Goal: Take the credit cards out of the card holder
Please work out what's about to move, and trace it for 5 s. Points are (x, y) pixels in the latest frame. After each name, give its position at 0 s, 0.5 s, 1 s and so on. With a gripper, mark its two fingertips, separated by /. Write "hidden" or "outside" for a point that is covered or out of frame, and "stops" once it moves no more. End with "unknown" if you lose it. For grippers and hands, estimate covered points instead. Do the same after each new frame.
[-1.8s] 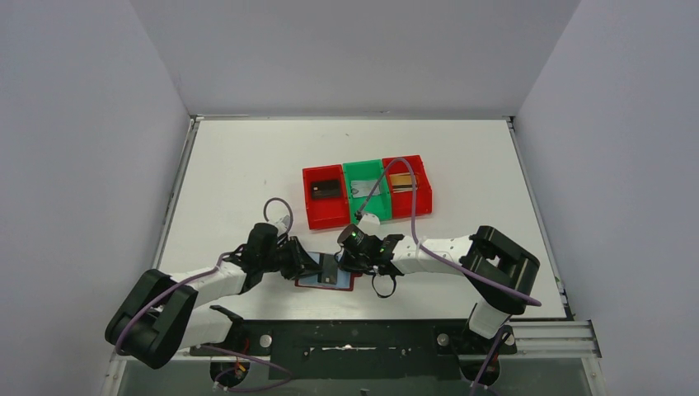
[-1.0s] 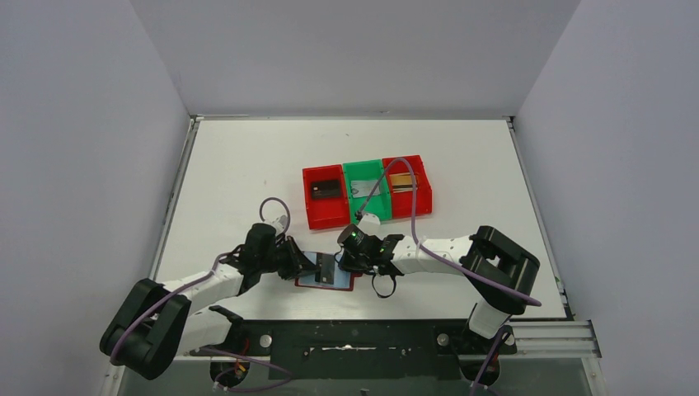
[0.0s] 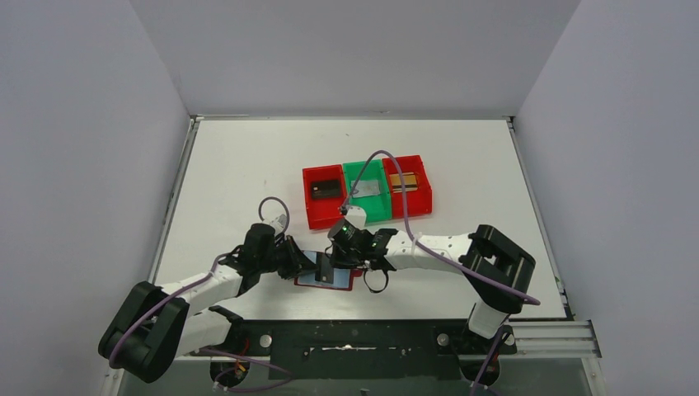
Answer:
black credit card: (324, 268) (324, 268) (324, 268) (322, 267) (319, 266) (317, 265) (315, 265) (310, 264) (305, 254) (291, 248) (286, 246)
robot's left gripper: (318, 268)/(318, 268) (317, 270)/(319, 268) (319, 269)/(321, 267) (318, 268)/(318, 268) (316, 266)/(316, 266) (312, 264)/(312, 264) (311, 265)/(311, 265) (308, 263)/(308, 263) (302, 253)/(302, 253) (287, 248)/(287, 248) (284, 246)/(284, 246)
robot's right gripper: (331, 262)/(333, 262) (333, 266)/(334, 267) (334, 266)/(335, 266) (334, 265)/(335, 266) (334, 265)/(335, 265) (334, 261)/(336, 261) (323, 267)/(325, 267) (324, 266)/(326, 266) (326, 261)/(333, 261) (314, 257)/(318, 257) (319, 263)/(323, 263)

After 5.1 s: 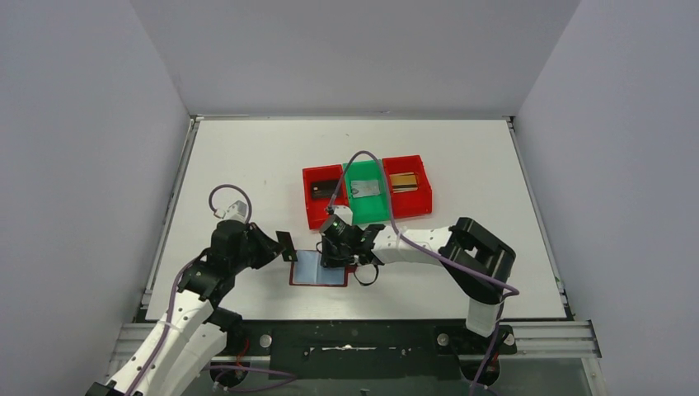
black credit card: (286, 246) (280, 244) (285, 242) (294, 232) (299, 228) (305, 225) (315, 228) (317, 229) (322, 226) (334, 214) hidden
robot's left gripper: (284, 246)/(284, 246) (278, 244)/(278, 244) (281, 243)/(281, 243) (291, 232)/(291, 232) (295, 228)/(295, 228) (300, 227)/(300, 227) (311, 229)/(311, 229) (312, 231)/(312, 231) (311, 230)/(313, 229) (277, 217)/(297, 210) (232, 219)/(261, 207)
robot's right gripper: (322, 263)/(325, 263) (308, 258)/(310, 258) (317, 255)/(321, 254) (346, 227)/(357, 229) (344, 225)/(363, 226) (344, 221)/(363, 223) (326, 223)/(339, 224) (321, 227)/(323, 227) (323, 226)/(323, 226) (336, 213)/(336, 213) (349, 194)/(349, 194)

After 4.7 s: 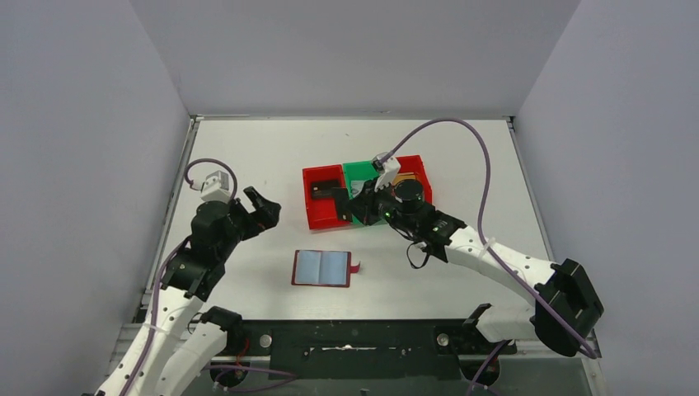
black credit card: (343, 205) hidden hidden hidden hidden hidden (325, 189) stops
robot's left gripper: (253, 215)/(278, 205) (216, 218)/(245, 204) (207, 216)/(236, 201) (203, 217)/(233, 201) (200, 219)/(229, 202) (200, 219)/(229, 202) (200, 219)/(230, 202) (198, 220)/(227, 203) stops
robot's right gripper: (345, 204)/(345, 204) (340, 187)/(340, 187) (324, 193)/(324, 193) (322, 186)/(322, 186) (323, 186)/(323, 186) (321, 186)/(322, 176) (319, 179)/(328, 165) (301, 253)/(325, 248) (296, 259)/(322, 255) (298, 266)/(321, 261) (305, 264)/(314, 263)

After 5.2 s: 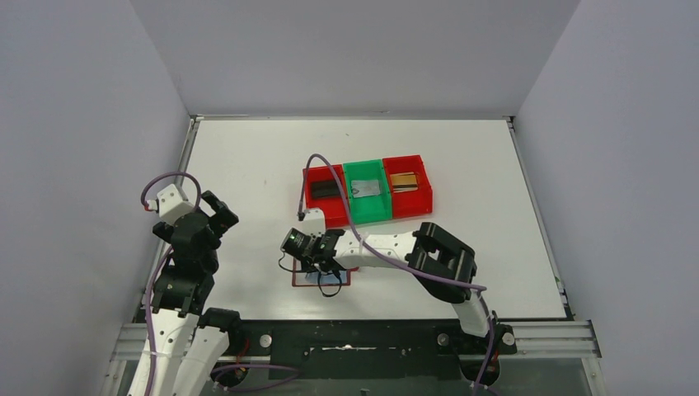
red card holder with clear sleeves: (321, 269) (321, 269) (328, 267) (328, 267) (331, 267) stops
robot's left gripper: (193, 222)/(222, 203) (194, 221)/(223, 203) (197, 221)/(226, 203) (198, 221)/(228, 203) (202, 221)/(232, 204) (207, 220)/(237, 205) (211, 213)/(241, 198) (190, 219)/(220, 198) stops
robot's right gripper: (309, 264)/(310, 263) (308, 263)/(312, 262) (311, 260)/(336, 257) (322, 267)/(348, 264) (335, 267)/(348, 267) (342, 232)/(370, 232) (417, 191)/(451, 202) (437, 185)/(471, 195) stops

